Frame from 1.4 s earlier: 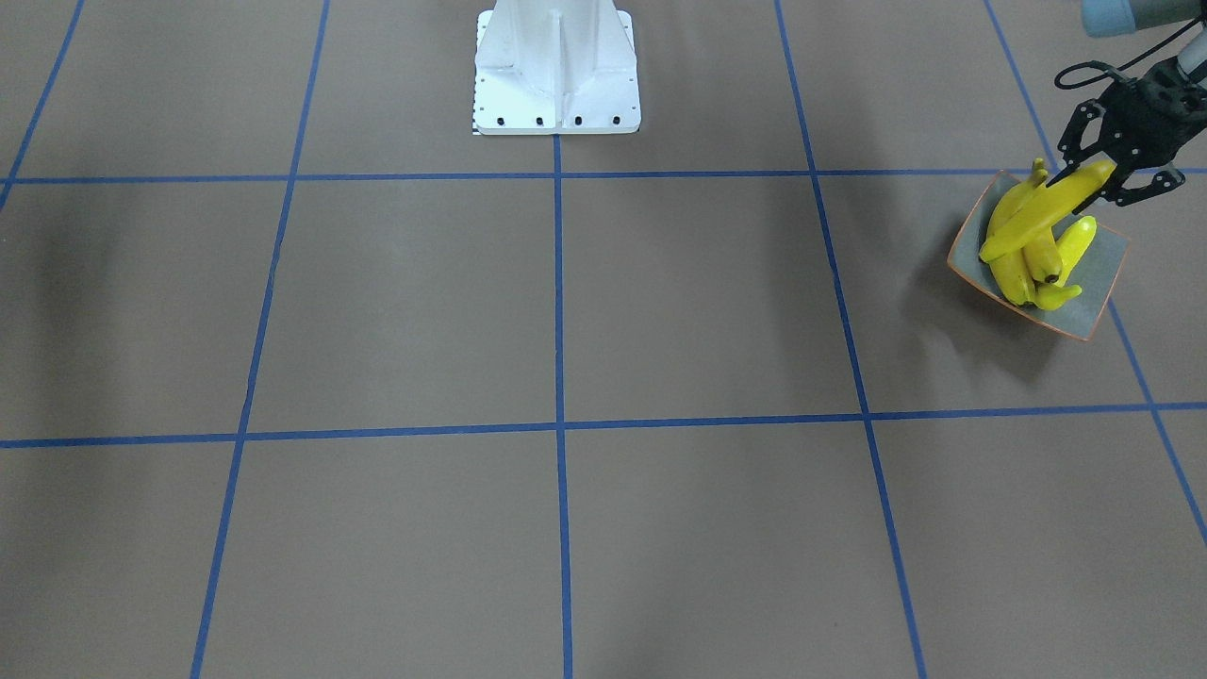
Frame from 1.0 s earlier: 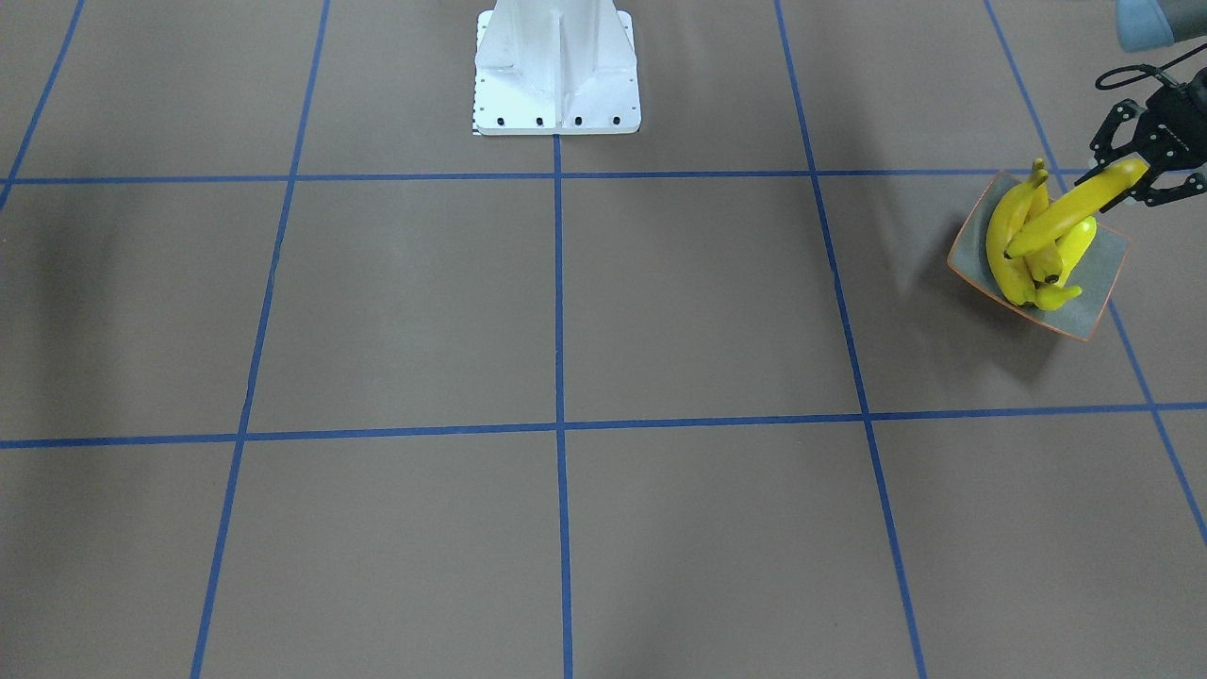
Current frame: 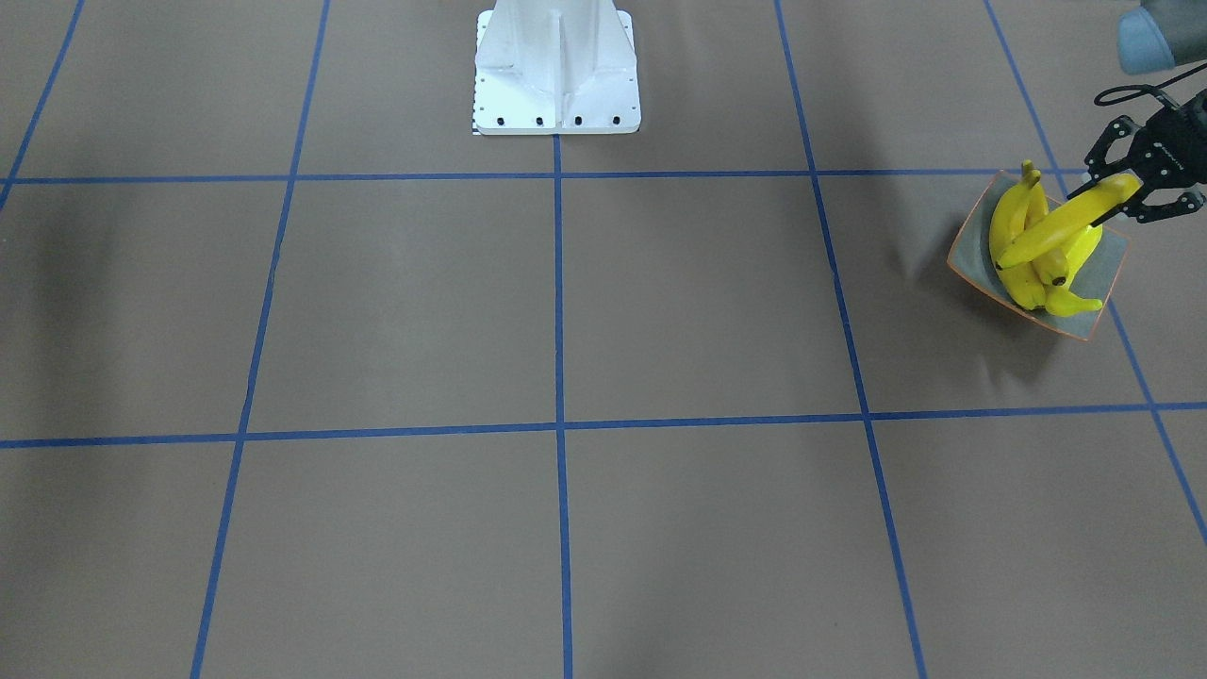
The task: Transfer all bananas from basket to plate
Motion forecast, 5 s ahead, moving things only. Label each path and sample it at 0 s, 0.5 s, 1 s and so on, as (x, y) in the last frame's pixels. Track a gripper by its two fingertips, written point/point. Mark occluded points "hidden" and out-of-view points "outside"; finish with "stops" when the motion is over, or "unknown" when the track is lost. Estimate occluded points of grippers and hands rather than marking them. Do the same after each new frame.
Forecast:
yellow banana: (1069, 221) (1052, 232) (1033, 236) stops
robot's left gripper: (1091, 224)/(1071, 201) (1087, 226)/(1067, 202) (1096, 238)/(1063, 198) (1104, 243)/(1062, 194) (1137, 247)/(1078, 203) outside/(1178, 223) outside outside outside outside outside

